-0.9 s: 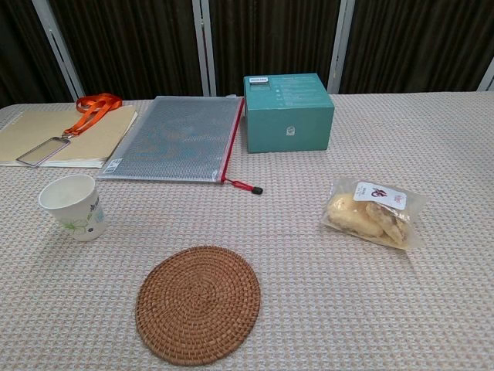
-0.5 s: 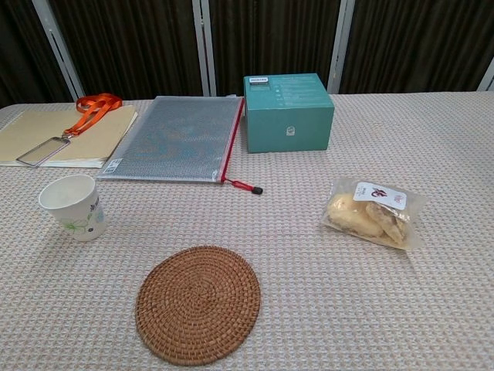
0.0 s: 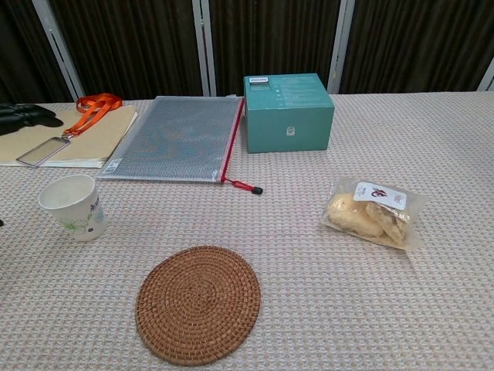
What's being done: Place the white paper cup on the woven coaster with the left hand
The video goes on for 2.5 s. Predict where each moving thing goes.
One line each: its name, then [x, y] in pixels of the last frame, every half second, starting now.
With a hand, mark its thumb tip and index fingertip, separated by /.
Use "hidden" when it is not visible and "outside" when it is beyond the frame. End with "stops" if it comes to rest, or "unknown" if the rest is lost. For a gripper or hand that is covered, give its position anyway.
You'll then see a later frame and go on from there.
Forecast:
white paper cup: [74, 207] [74, 207] [71, 205] [107, 194] [166, 246] [191, 274]
left robot hand: [2, 223]/[62, 123] [49, 229]/[100, 153] [65, 222]/[97, 171] [102, 212]/[133, 160] [157, 266]/[192, 213] [183, 299]/[222, 242]

